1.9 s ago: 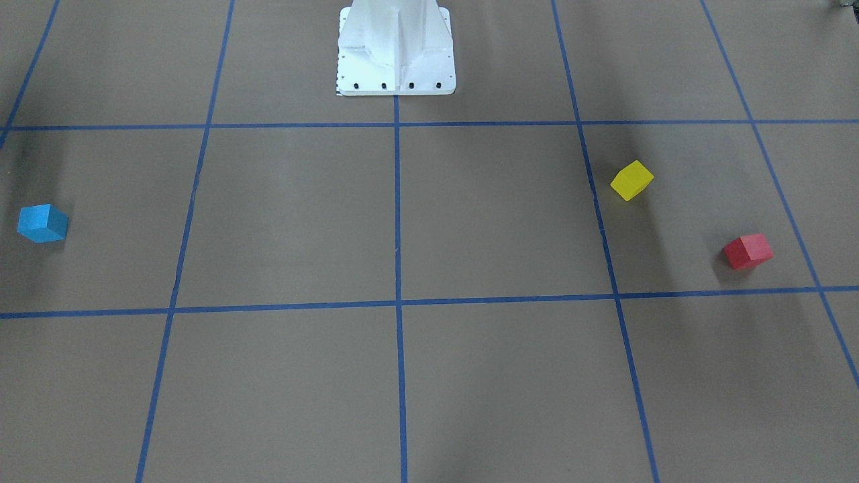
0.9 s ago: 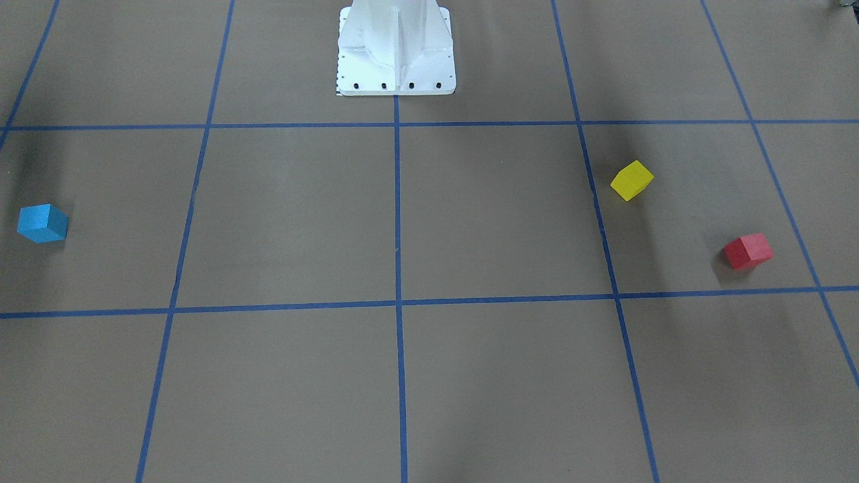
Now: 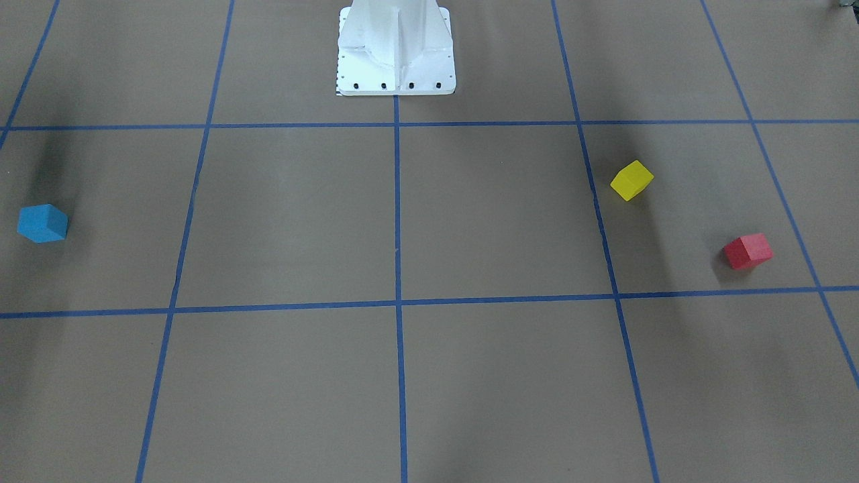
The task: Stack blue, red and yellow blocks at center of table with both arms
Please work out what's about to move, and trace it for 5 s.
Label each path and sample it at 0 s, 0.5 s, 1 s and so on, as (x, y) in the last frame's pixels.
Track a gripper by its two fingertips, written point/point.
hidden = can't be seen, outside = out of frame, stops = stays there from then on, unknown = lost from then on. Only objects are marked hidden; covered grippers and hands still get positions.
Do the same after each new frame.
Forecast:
blue block: (43, 223) (43, 223) (43, 223) (42, 224) (39, 227) (137, 248) (251, 261) (359, 247) (395, 242) stops
robot's right gripper: outside (37, 214)/outside (50, 211)/outside (55, 220)/(6, 230) (51, 222)/(21, 229) (115, 251)/(84, 259) (275, 255)/(245, 260) (392, 239)/(364, 240) (415, 238)/(388, 238) (416, 234)/(382, 235) (423, 236)/(371, 238)

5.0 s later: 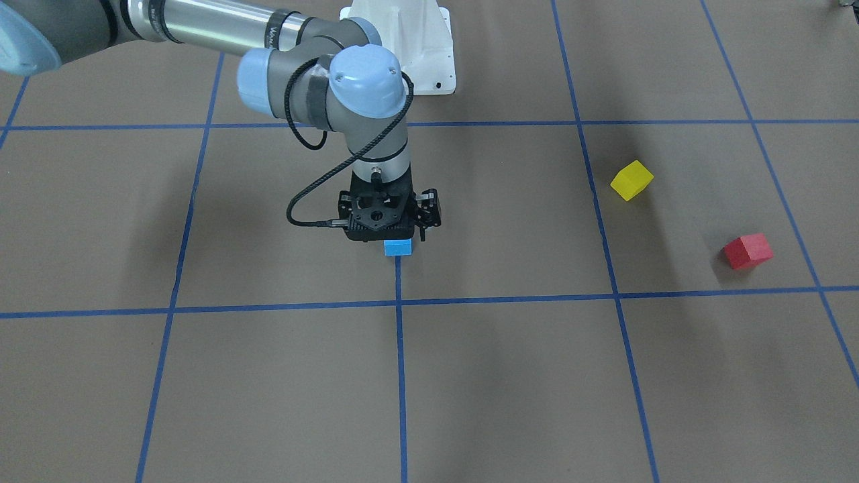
red block: (748, 251) (748, 251) (748, 251) (748, 251) (748, 251) (744, 250) (734, 249) (641, 244) (521, 238) (460, 230) (410, 220)
robot's left gripper: outside outside outside/(833, 236) (820, 247)/(775, 250) (783, 252)/(740, 255) (773, 253)/(731, 256) (752, 254)/(726, 255) (696, 261)/(668, 262) (541, 247)/(512, 251) (443, 241)/(413, 245) (409, 228)/(380, 232)
robot's right gripper: (421, 237)/(369, 238) (326, 258)/(262, 265) (166, 265)/(96, 283) (66, 245)/outside (44, 229)/outside (42, 230)/outside (42, 231)/outside (37, 231)/outside (2, 228)/outside outside outside

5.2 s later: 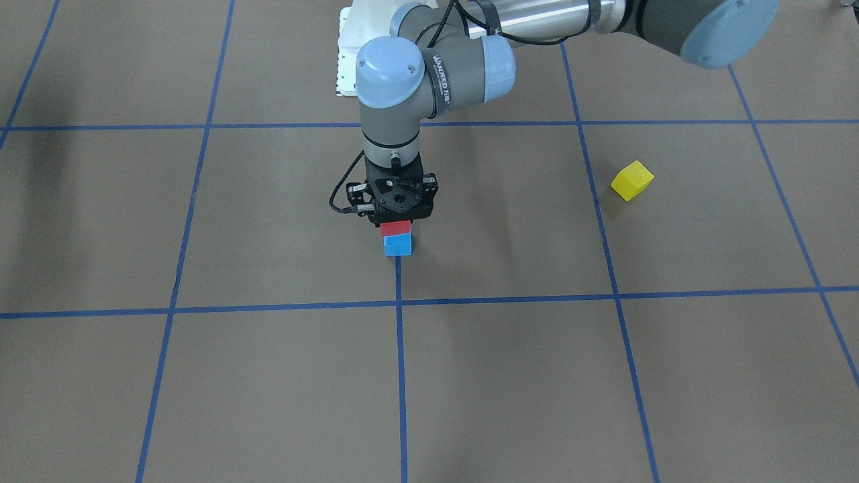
robot's left gripper: (408, 225)/(379, 229) (411, 227)/(382, 230) (413, 230)/(384, 232) (412, 230)/(384, 232) (411, 229)/(382, 231) (410, 227)/(379, 229) (411, 227)/(376, 229) (444, 222)/(392, 222) (551, 196)/(501, 191) (631, 163)/(582, 159) (646, 147)/(602, 159)

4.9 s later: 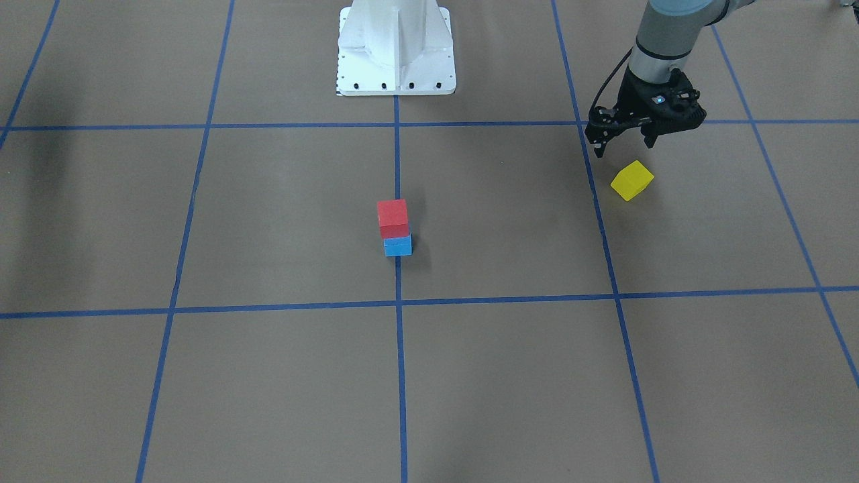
yellow block: (632, 180) (632, 180) (632, 180) (633, 181) (633, 181) (630, 175) (600, 178) (496, 209) (438, 214) (397, 215) (398, 206)
robot's left gripper: (646, 148)/(600, 157) (651, 163)/(609, 174) (654, 167)/(613, 176) (651, 173)/(611, 183) (653, 178)/(615, 188) (642, 180)/(618, 187) (613, 177)/(586, 184) (502, 216)/(471, 220) (421, 228)/(388, 232) (412, 220)/(381, 222) (409, 211)/(378, 213)

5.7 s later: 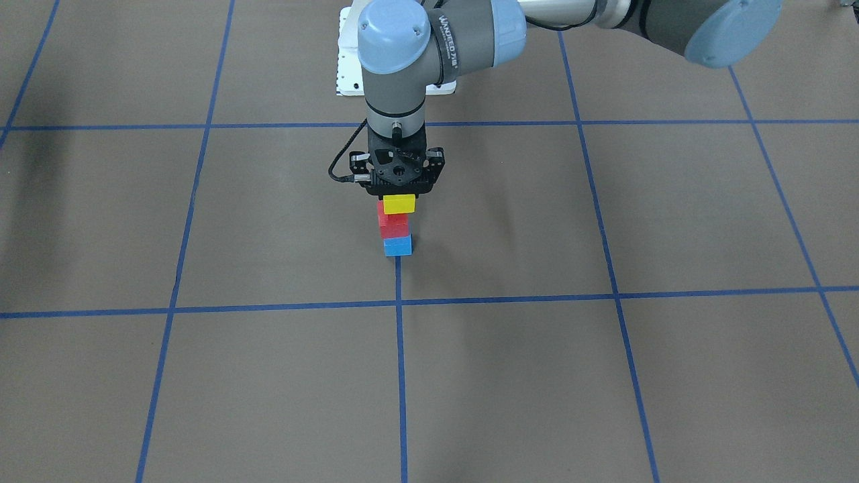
robot's left gripper: (414, 200)/(383, 201) (408, 205)/(378, 207) (407, 207)/(377, 209) (411, 210)/(380, 213) (411, 211)/(380, 214) (419, 207)/(367, 211) (421, 199)/(367, 202) (513, 177)/(454, 176) (734, 177)/(668, 169) outside/(854, 161) outside

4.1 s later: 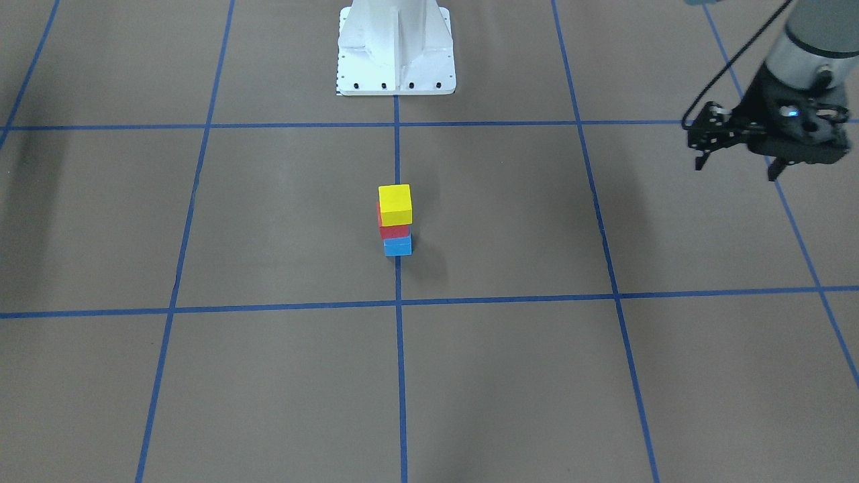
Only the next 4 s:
robot's left gripper: (766, 176)/(699, 167) outside outside outside stops

